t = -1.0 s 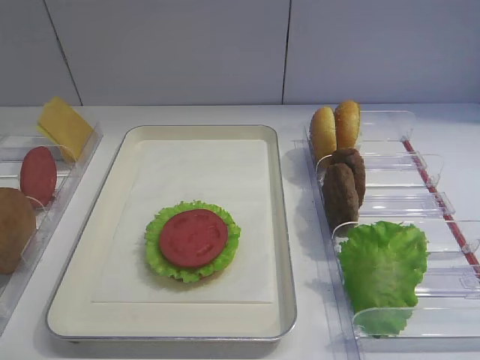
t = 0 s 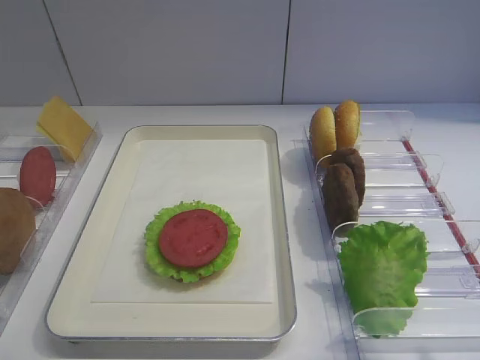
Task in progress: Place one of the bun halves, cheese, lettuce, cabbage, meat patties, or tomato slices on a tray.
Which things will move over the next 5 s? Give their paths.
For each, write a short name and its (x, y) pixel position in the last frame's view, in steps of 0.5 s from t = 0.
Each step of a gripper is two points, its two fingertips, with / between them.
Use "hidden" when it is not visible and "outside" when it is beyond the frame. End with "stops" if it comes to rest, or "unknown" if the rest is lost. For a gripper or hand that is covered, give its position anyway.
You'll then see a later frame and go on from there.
brown meat patty: (341, 200) (341, 200) (341, 200) (341, 200) (341, 199) (341, 192) (296, 191) (240, 191) (185, 191) (179, 208) (179, 220)
robot's right gripper: outside (389, 184)/(427, 186) (329, 190)/(364, 192) (324, 194)/(357, 196) (332, 197)/(354, 198) (342, 194)/(354, 194) (349, 164)/(362, 165) (277, 160)/(289, 162) (194, 184)/(205, 187) (181, 208)/(192, 211) (194, 206)/(204, 209)

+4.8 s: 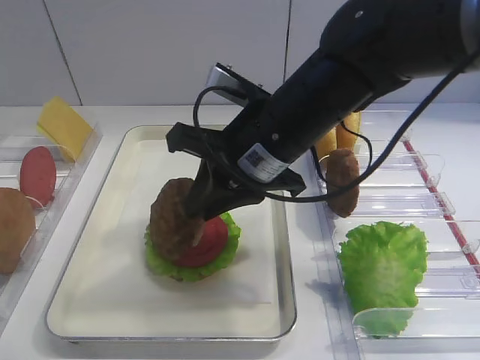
brown meat patty: (176, 219) (182, 222) (188, 224) (195, 227) stops
robot's right gripper: (188, 209)/(199, 211) (196, 216)/(207, 219) (208, 219)/(220, 222) (211, 213)/(247, 216) (257, 162)/(294, 160) (315, 96)/(354, 91) outside outside outside stops

